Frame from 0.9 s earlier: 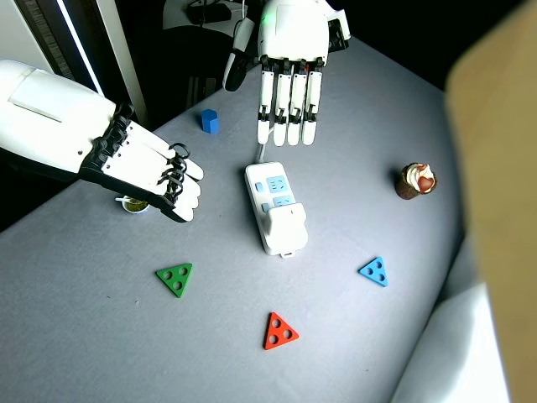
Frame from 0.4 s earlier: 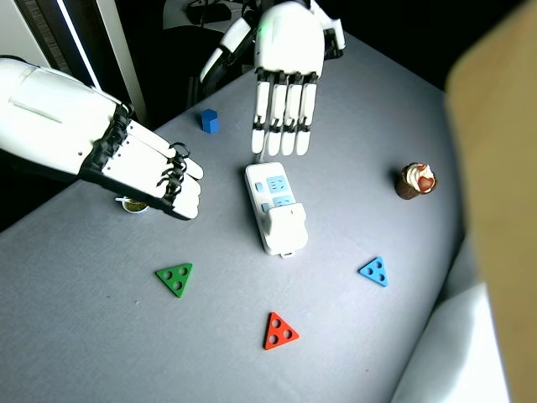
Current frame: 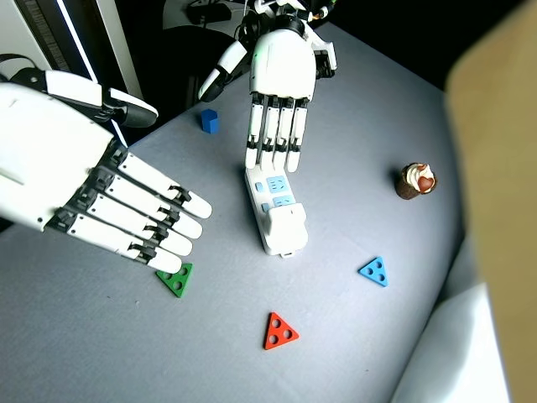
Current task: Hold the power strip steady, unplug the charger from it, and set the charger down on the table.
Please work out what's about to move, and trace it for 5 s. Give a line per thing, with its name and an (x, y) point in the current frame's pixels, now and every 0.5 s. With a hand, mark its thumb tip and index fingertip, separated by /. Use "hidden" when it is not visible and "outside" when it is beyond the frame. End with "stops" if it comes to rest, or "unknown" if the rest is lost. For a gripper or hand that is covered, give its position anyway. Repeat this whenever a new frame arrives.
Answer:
left robot hand: (154, 117)/(209, 212) (165, 154)/(230, 228) (180, 191)/(243, 266) (210, 194)/(266, 241) (239, 198)/(291, 229) (259, 197)/(314, 227) (267, 203)/(323, 235) (271, 207)/(327, 239) (272, 209)/(323, 238) (272, 213)/(313, 237) (273, 218)/(306, 235)
right robot hand: (202, 99)/(250, 167) (196, 113)/(239, 181) (196, 126)/(239, 193) (194, 129)/(240, 194) stops

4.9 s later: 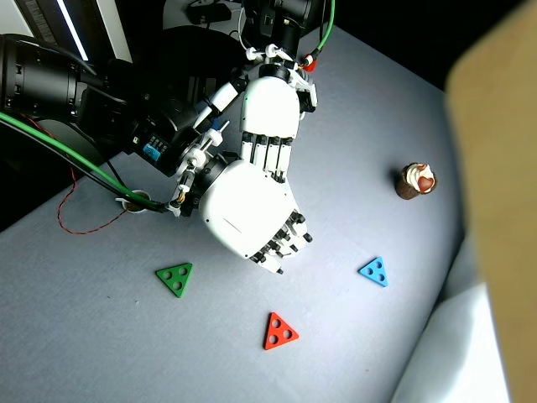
white plug charger: hidden hidden hidden hidden (225, 243) (217, 243) (221, 223) stops
left robot hand: (272, 217)/(305, 235) (277, 218)/(312, 236) (263, 221)/(303, 235) (233, 235)/(270, 240) (207, 246)/(245, 244) (198, 241)/(254, 240) (187, 218)/(262, 221) (172, 205)/(247, 211) (148, 195)/(224, 207) (134, 198)/(208, 212) (119, 200)/(193, 216)
right robot hand: (194, 131)/(241, 195) (194, 131)/(241, 195) (194, 131)/(241, 195) (193, 130)/(241, 194) (193, 128)/(241, 193) (194, 128)/(241, 193) (193, 128)/(241, 193) (195, 126)/(244, 192) (204, 118)/(259, 189) (206, 110)/(265, 183) (207, 101)/(270, 177)

